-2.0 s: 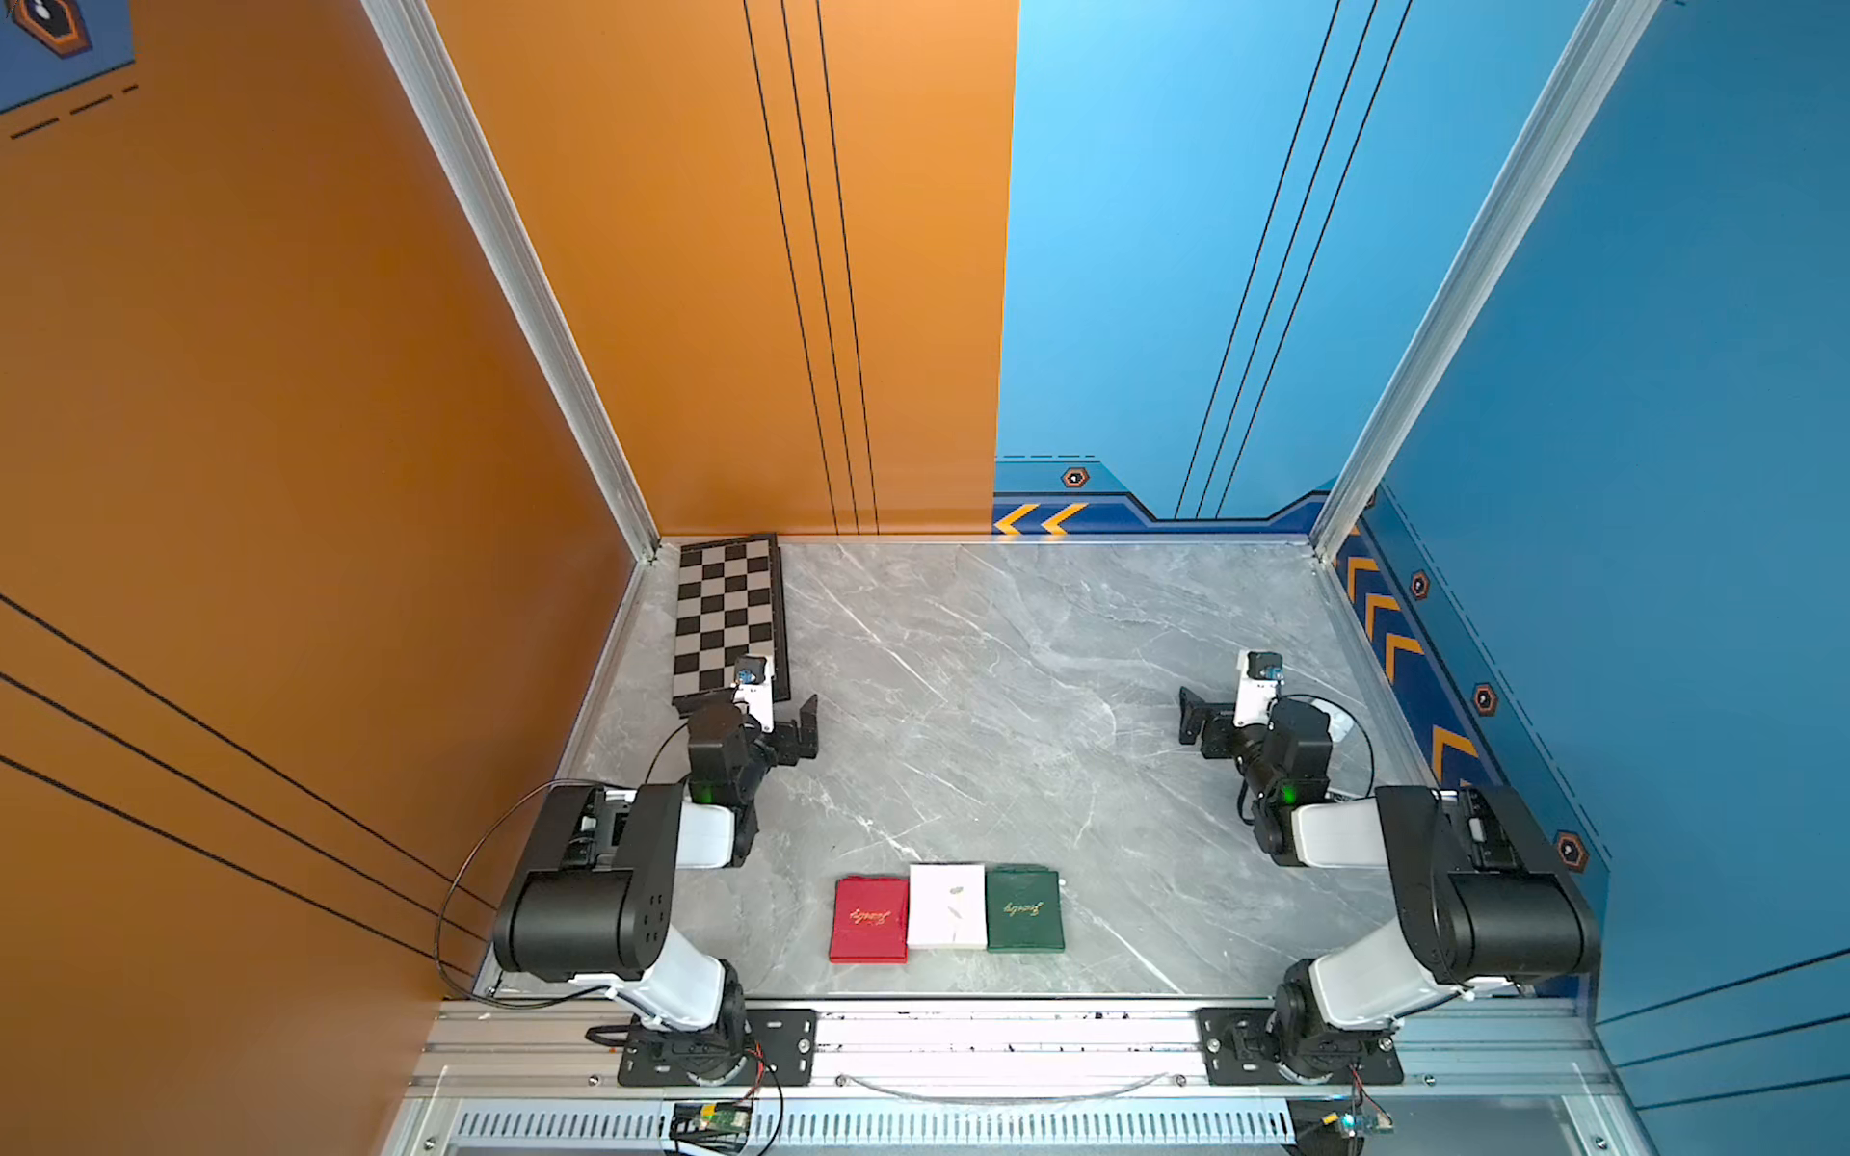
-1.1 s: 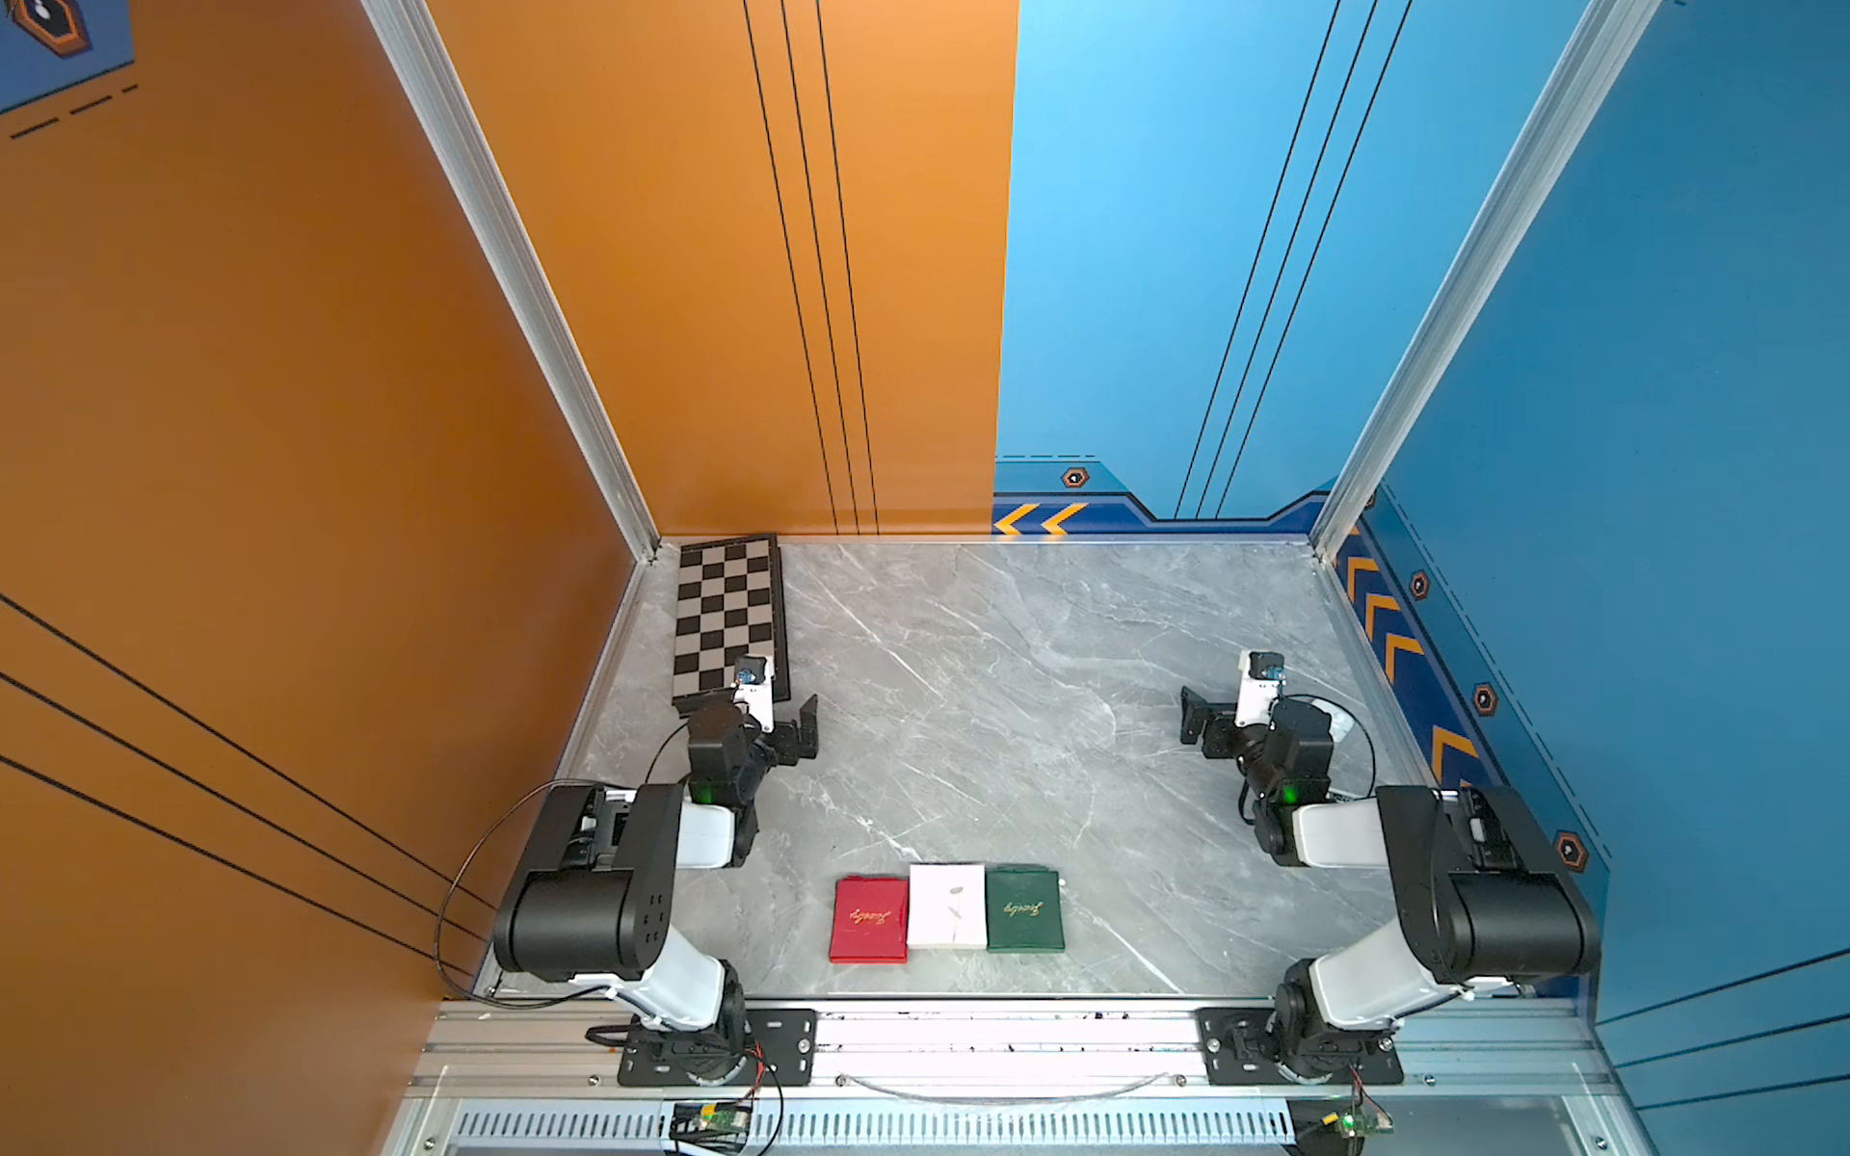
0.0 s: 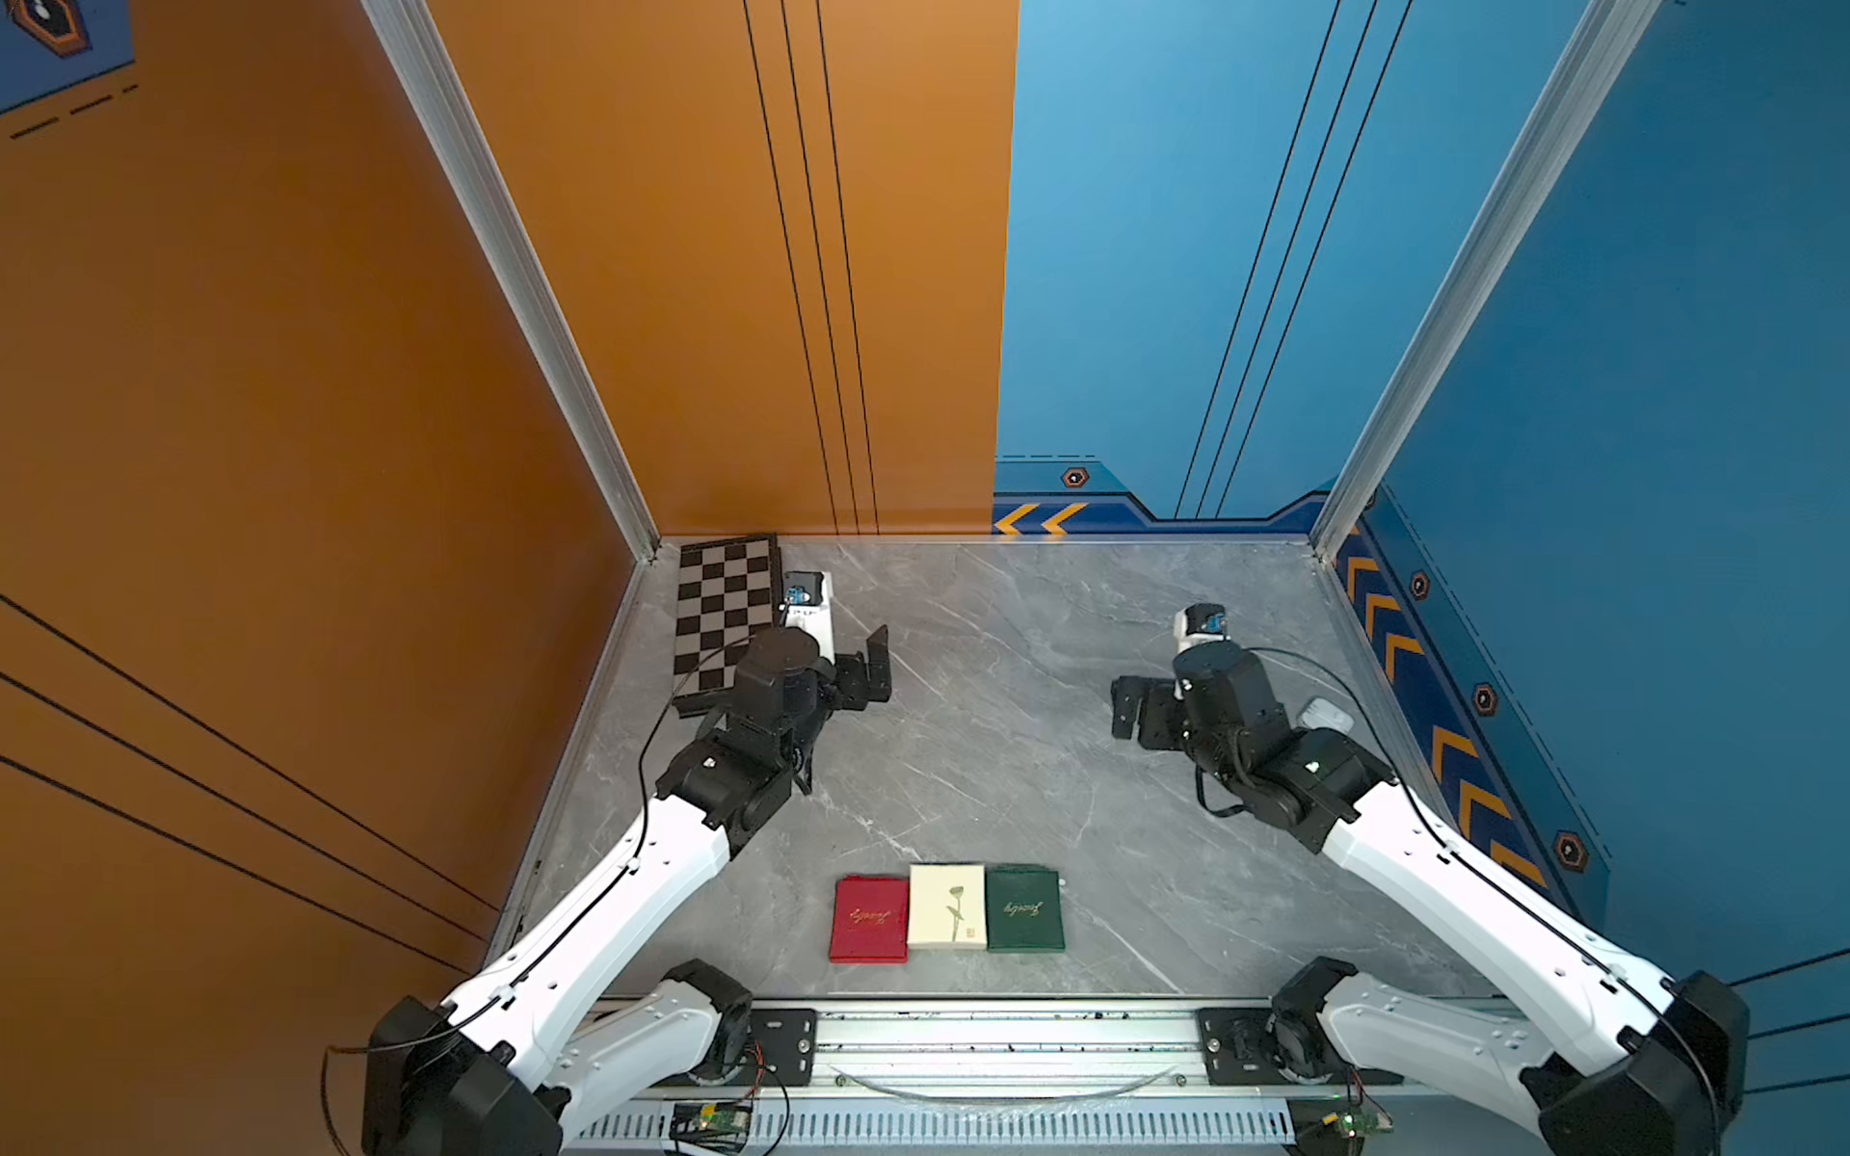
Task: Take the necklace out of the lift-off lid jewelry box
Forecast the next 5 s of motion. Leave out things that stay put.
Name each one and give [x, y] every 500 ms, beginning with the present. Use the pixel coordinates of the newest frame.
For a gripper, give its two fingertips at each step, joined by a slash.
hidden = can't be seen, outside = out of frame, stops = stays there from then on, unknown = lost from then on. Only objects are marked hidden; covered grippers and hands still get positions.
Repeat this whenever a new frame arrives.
green jewelry box lid: [1023, 907] [1023, 907] [1023, 907] [1024, 897] [1026, 846] [1028, 794] [1033, 764] [1038, 766] [1038, 766] [1038, 766] [1046, 753]
green jewelry box base: [1023, 910] [1023, 910] [1023, 910] [1024, 900] [1026, 848] [1028, 797] [1033, 766] [1038, 769] stops
robot's left gripper: [805, 625]/[885, 631] [824, 635]/[901, 643] [816, 638]/[895, 646] [818, 644]/[896, 652] [818, 645]/[896, 652] [820, 650]/[897, 654] [821, 656]/[898, 660] [834, 665]/[908, 672] [842, 671]/[915, 680] [844, 675]/[916, 686] [870, 686]/[937, 700]
robot's right gripper: [1112, 690]/[1190, 694] [1017, 840]/[1094, 827] [994, 886]/[1067, 869] [987, 898]/[1060, 883] [995, 884]/[1060, 873] [1007, 801]/[1065, 790] [1000, 766]/[1064, 748] [1005, 766]/[1070, 746] [1011, 768]/[1072, 746] stops

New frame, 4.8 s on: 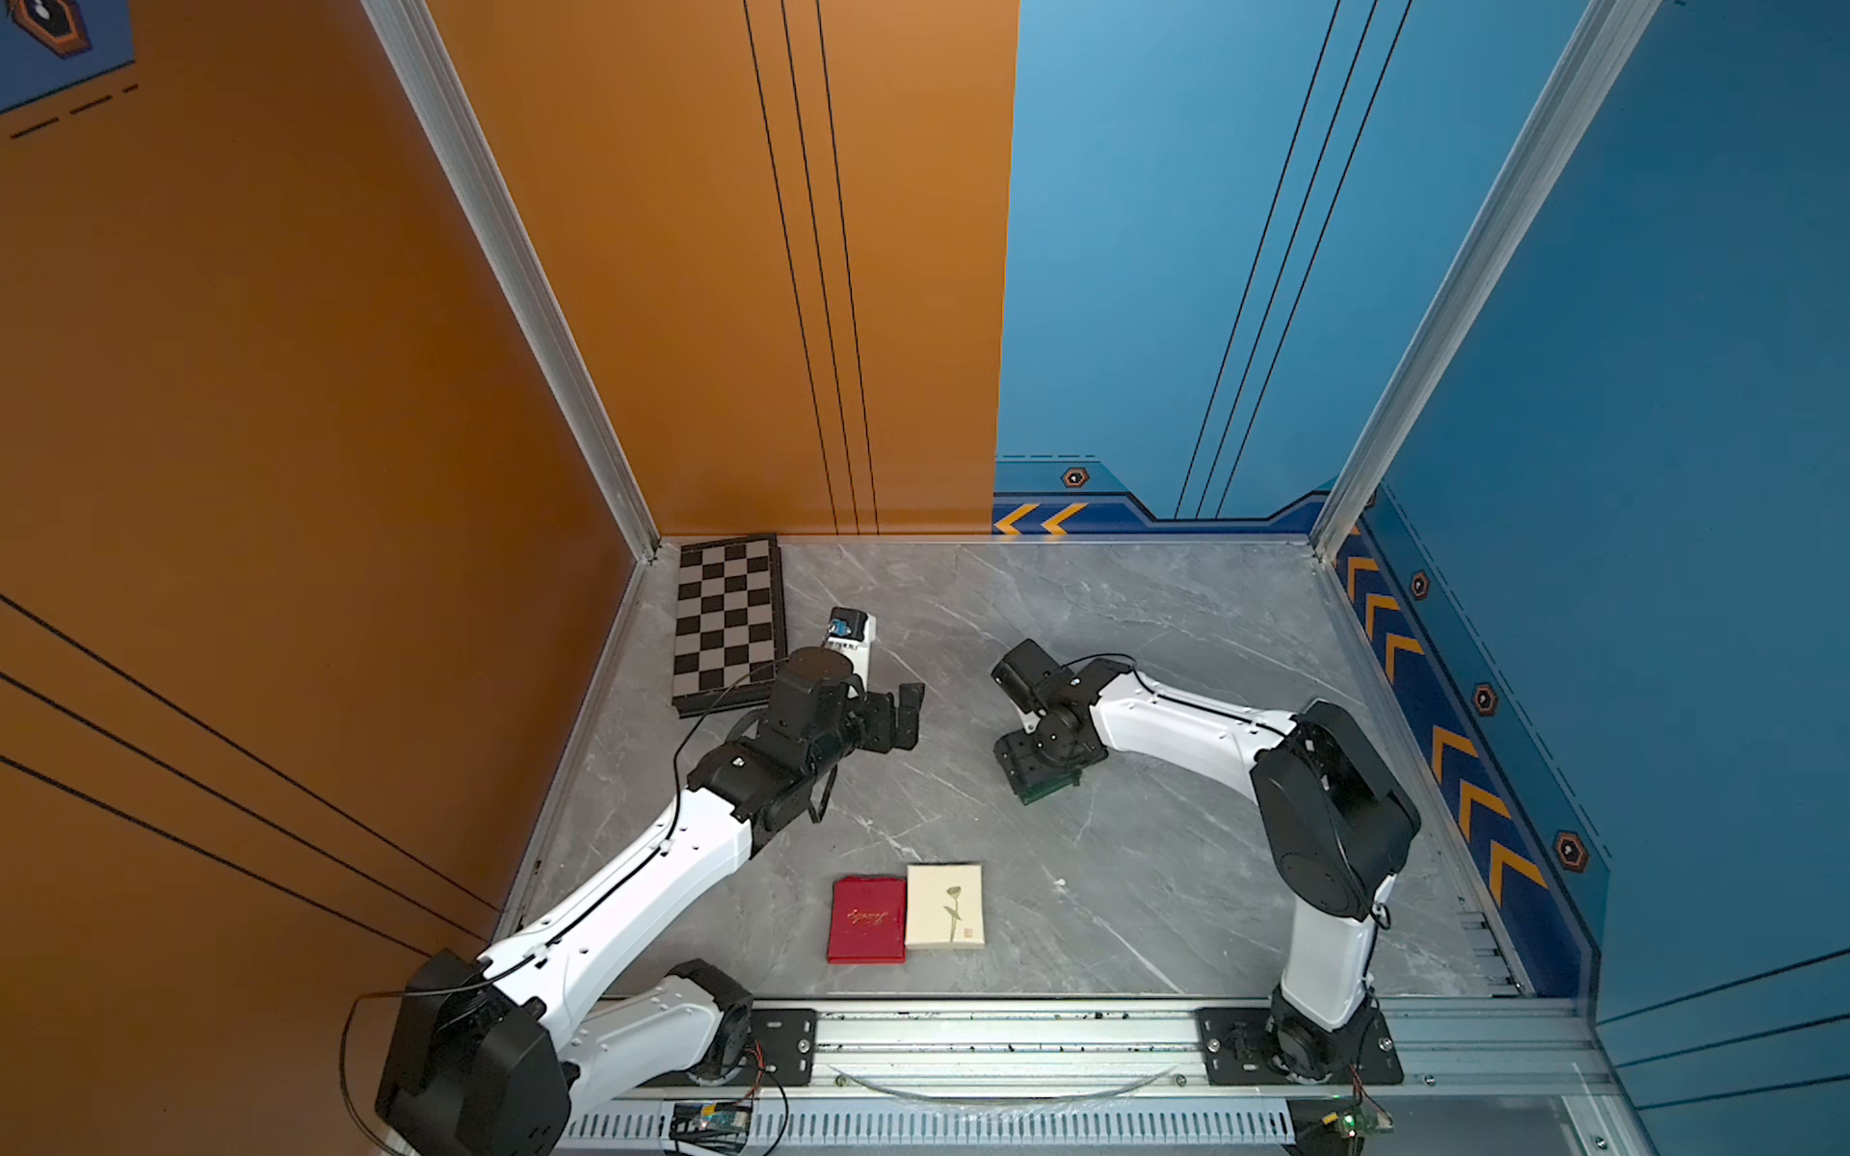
green jewelry box lid: [1038, 766] [1058, 734] [1052, 728] [1041, 743] stops
green jewelry box base: [1038, 769] [1058, 740] [1052, 734] [1041, 746] stops
robot's left gripper: [850, 678]/[922, 690] [905, 723]/[964, 752] [977, 749]/[1024, 811] [981, 739]/[1028, 803] stops
robot's right gripper: [1015, 776]/[1067, 755] [1034, 746]/[1088, 729] [1032, 741]/[1086, 722] [1021, 756]/[1073, 734] [1014, 766]/[1067, 741] stops

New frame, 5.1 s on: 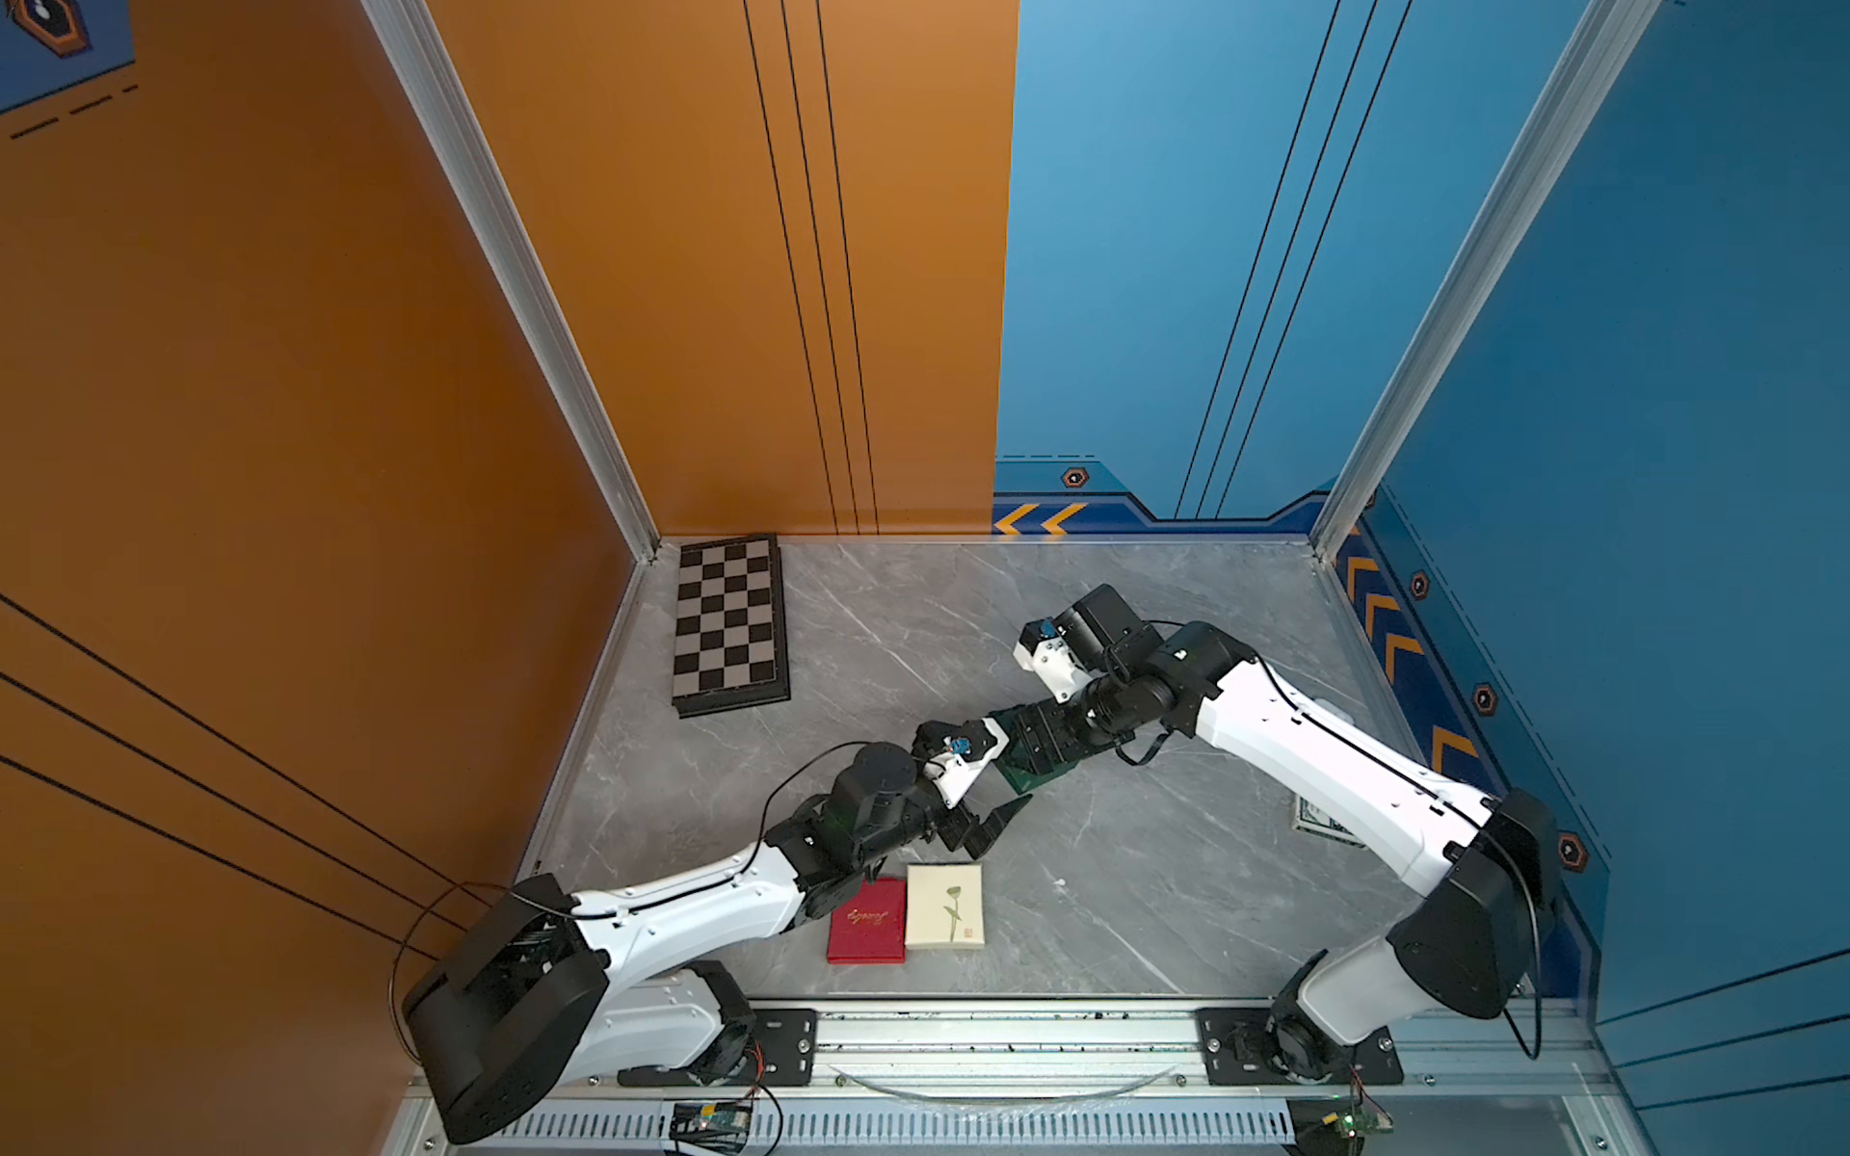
green jewelry box lid: [1035, 746] [1035, 748] [1032, 747] [1032, 742] [1042, 722] [1088, 704] [1128, 722] [1125, 732] [1101, 739] [1087, 751] [1087, 754]
robot's right gripper: [1008, 759]/[1059, 740] [1008, 759]/[1059, 740] [1002, 765]/[1053, 744] [1003, 765]/[1053, 745] [1020, 737]/[1069, 724] [1080, 685]/[1135, 683] [1102, 730]/[1158, 728] [1102, 740]/[1158, 739] [1069, 752]/[1125, 748] [1059, 754]/[1121, 749] [1060, 693]/[1095, 691]

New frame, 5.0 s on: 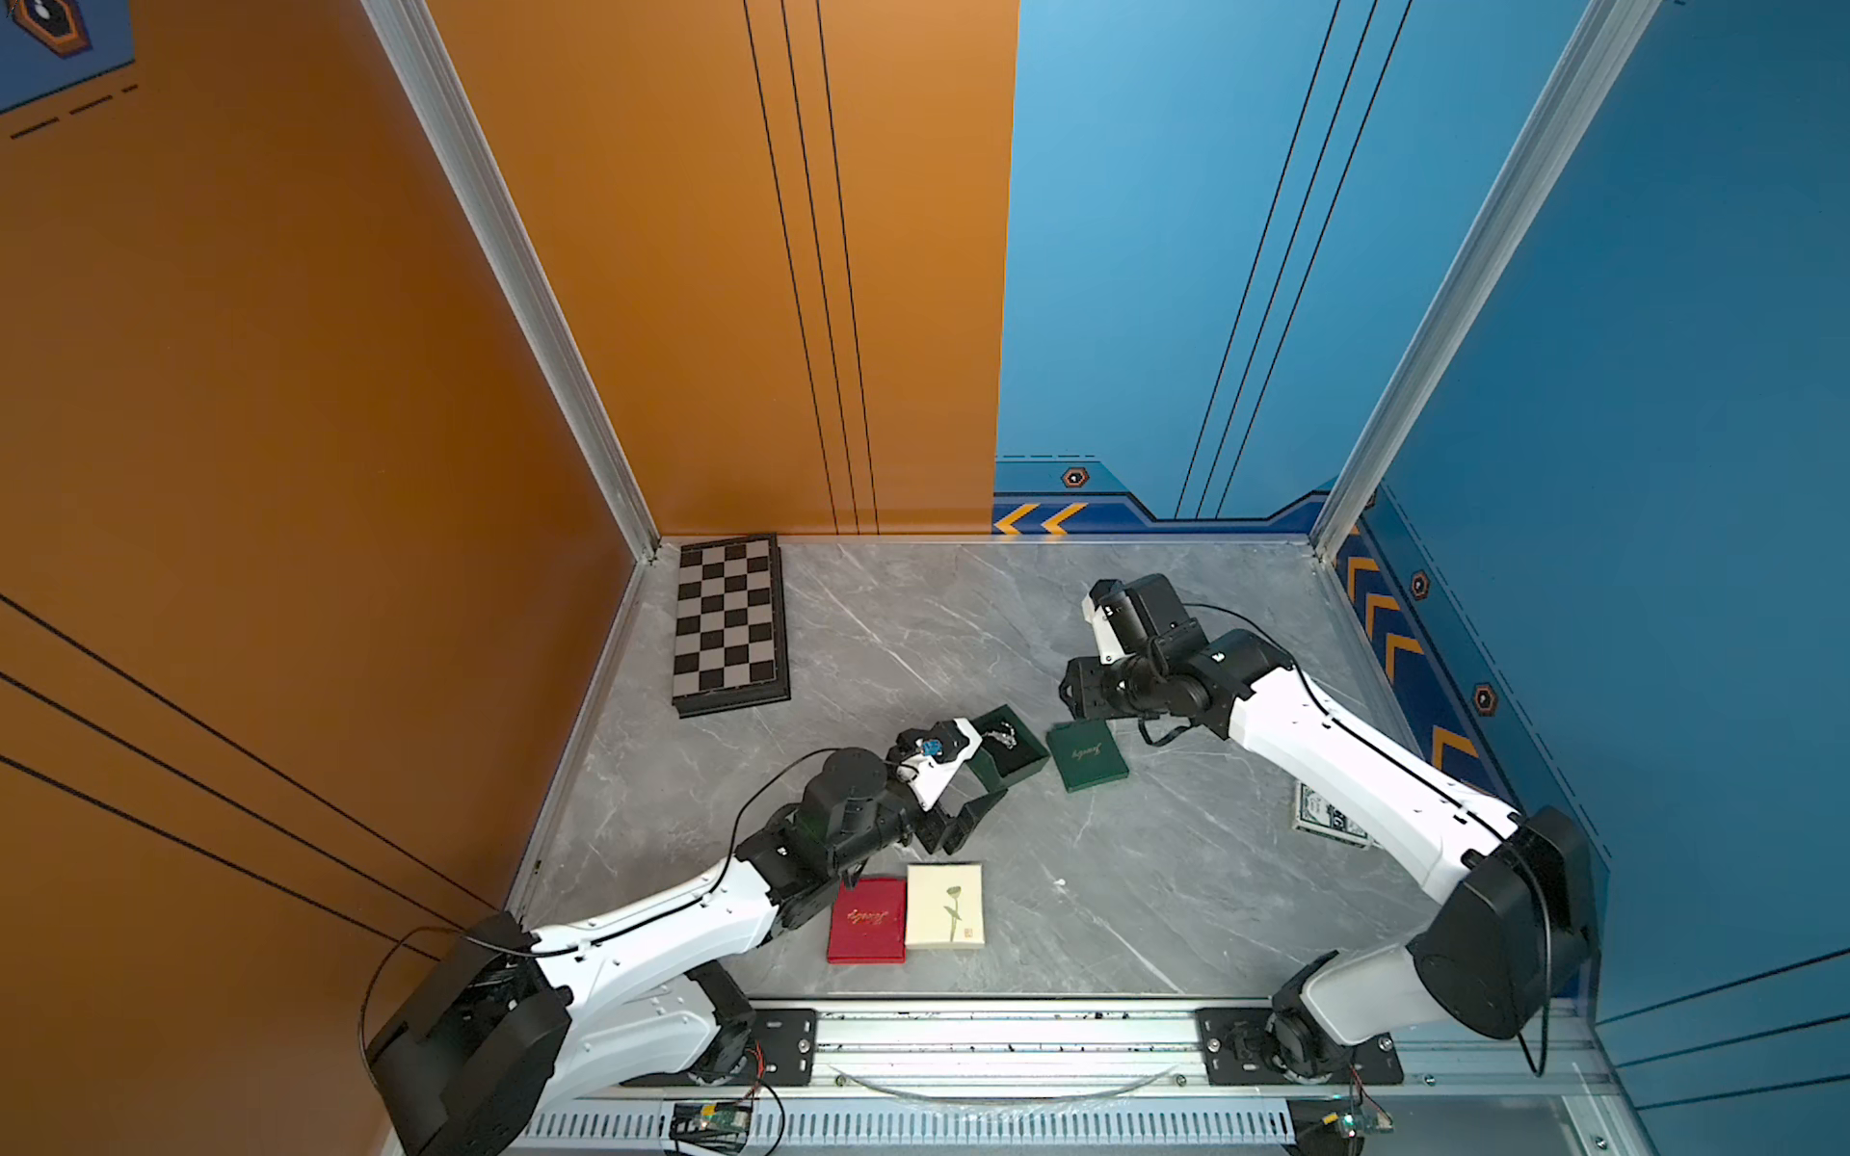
robot's left gripper: [963, 738]/[1002, 790] [962, 738]/[1002, 788] [962, 738]/[1002, 788] [962, 738]/[1002, 789] [956, 732]/[1006, 795] [918, 720]/[978, 767] [865, 701]/[935, 725] stops
robot's right gripper: [1060, 693]/[1095, 691] [1023, 714]/[1048, 709] [1014, 726]/[1023, 724] [1017, 726]/[1018, 726] [1014, 727]/[1015, 727] [1028, 708]/[1030, 708] [1019, 742]/[1021, 742] [1014, 745]/[1025, 744] [1001, 735]/[1019, 730] [981, 751]/[1001, 742] [976, 755]/[1000, 745]

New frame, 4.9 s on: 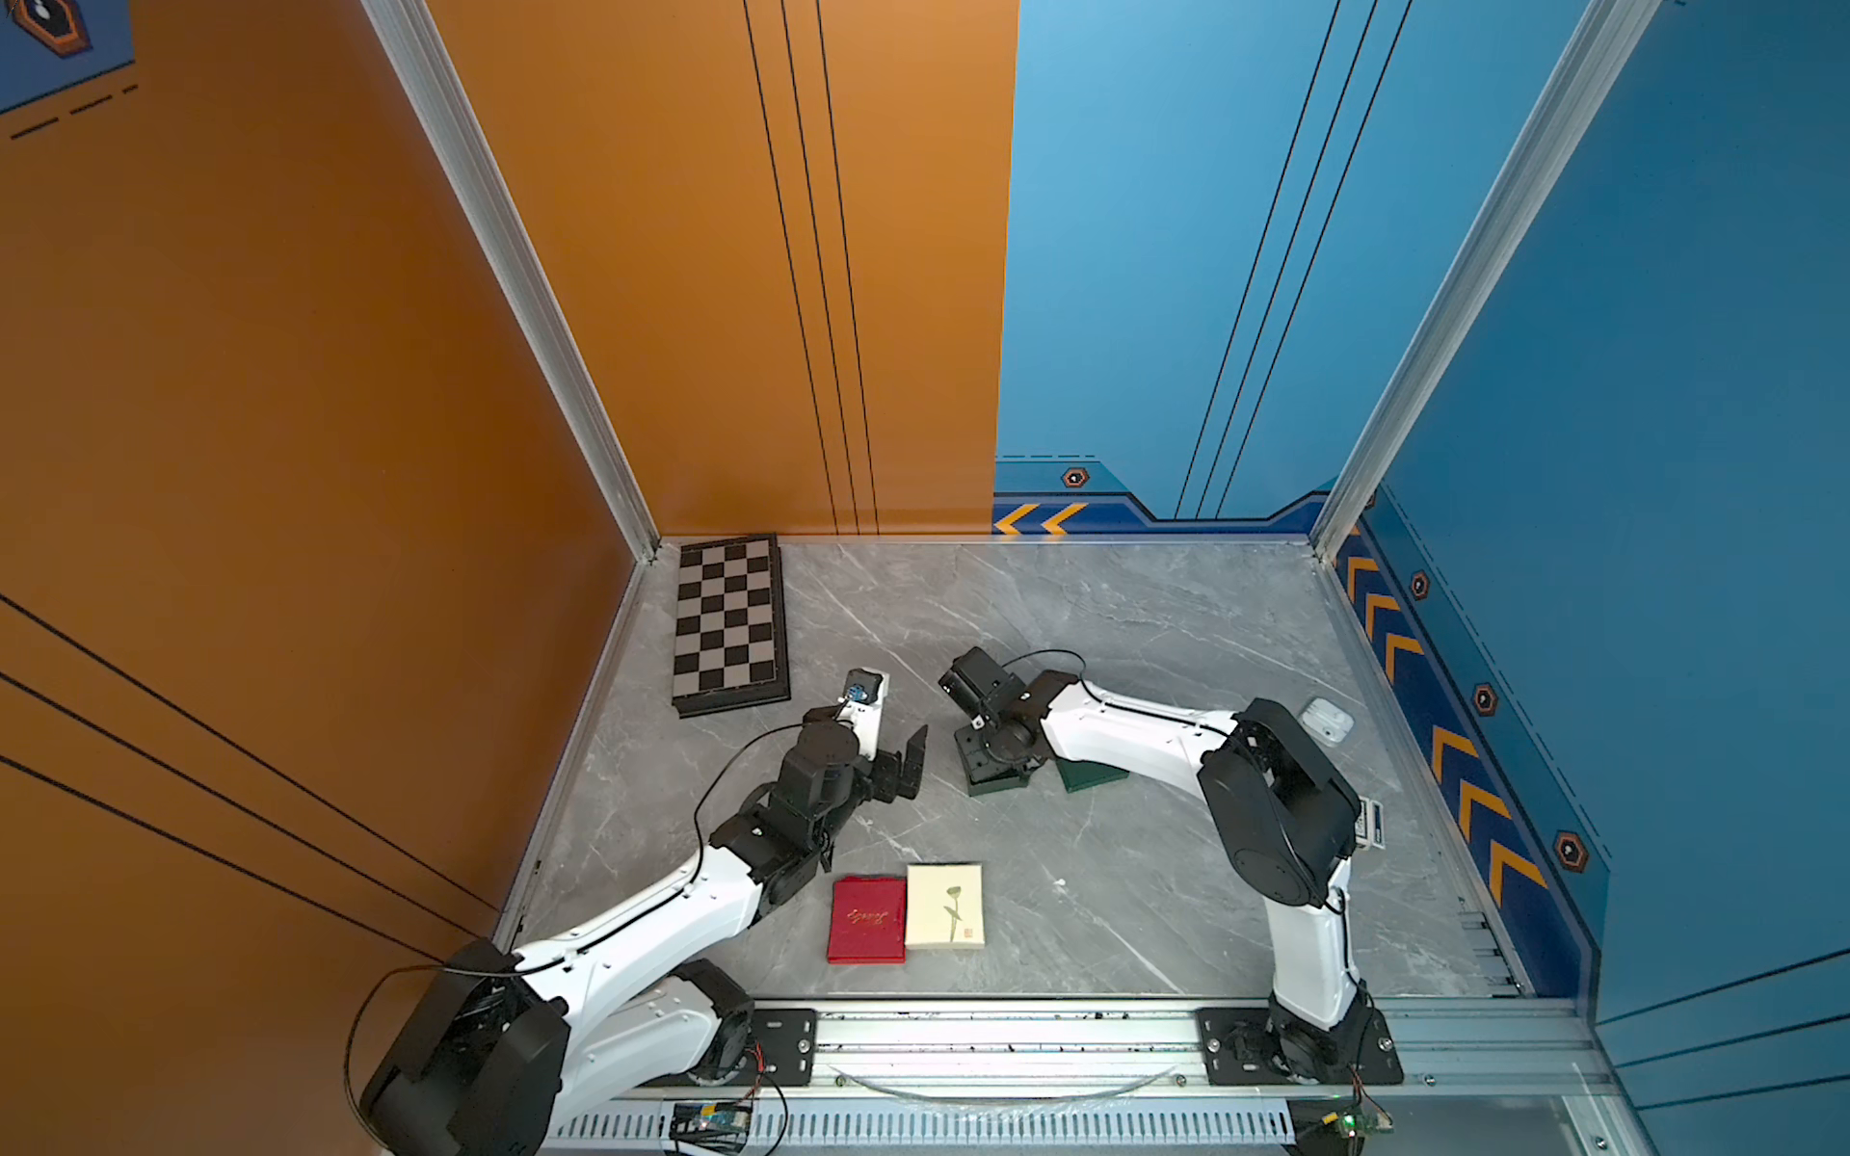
black foam insert with necklace: [991, 754] [991, 751] [991, 751] [991, 742] [992, 730] [994, 712] stops
robot's left gripper: [854, 707]/[924, 729] [852, 707]/[922, 729] [852, 707]/[922, 730] [855, 707]/[921, 729] [864, 706]/[927, 729] [902, 707]/[957, 729] [942, 712]/[977, 720] [963, 718]/[983, 723] [972, 720]/[974, 721] stops
robot's right gripper: [975, 755]/[1000, 744] [973, 753]/[1003, 740] [973, 755]/[997, 745] [981, 749]/[990, 746] [984, 727]/[991, 725] [985, 705]/[992, 703] stops

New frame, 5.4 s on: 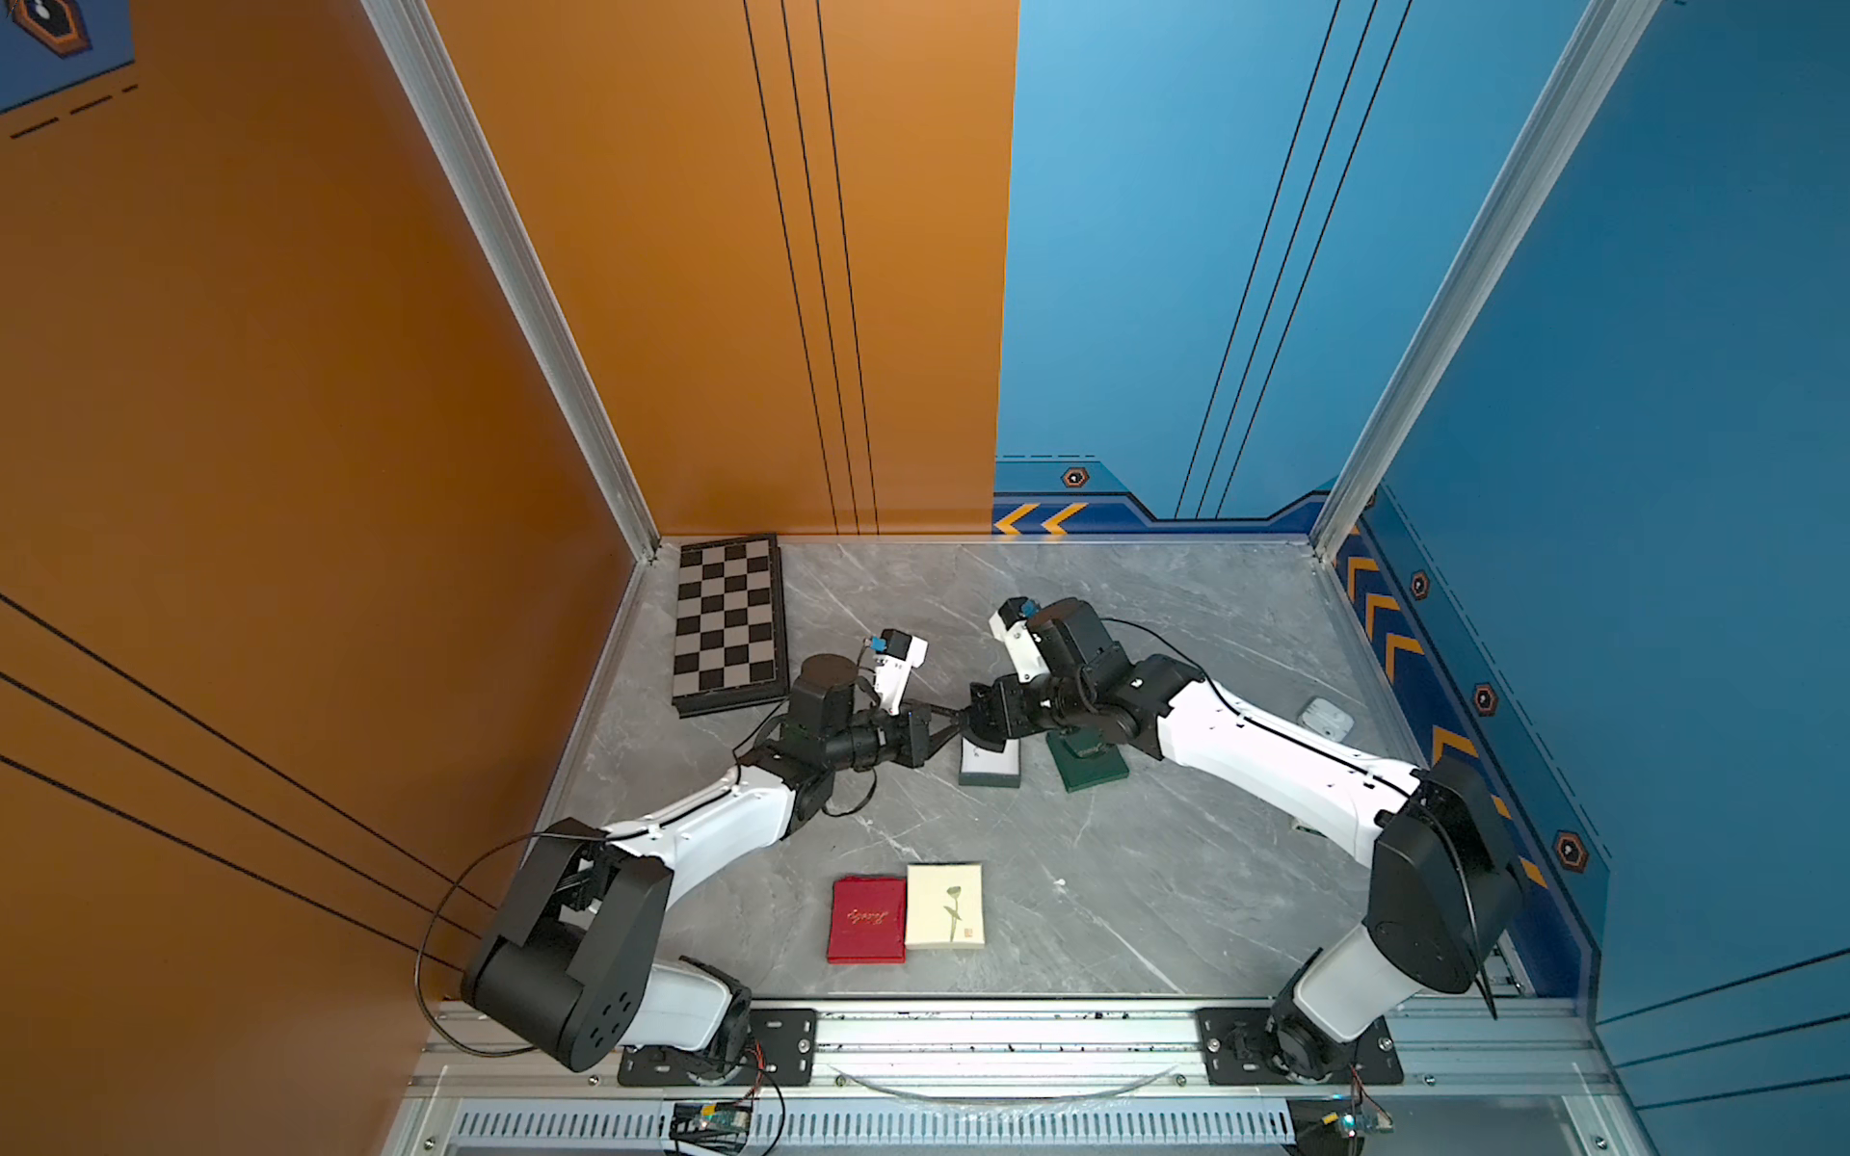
robot's right gripper: [980, 707]/[989, 706] [980, 710]/[988, 708] [987, 709]/[990, 708] [989, 705]/[994, 704] [989, 705]/[996, 704] [986, 708]/[1003, 705] [998, 711]/[1017, 708] [989, 716]/[1008, 712] [994, 712]/[1015, 707] [992, 710]/[1010, 706] [1023, 715]/[1046, 711]

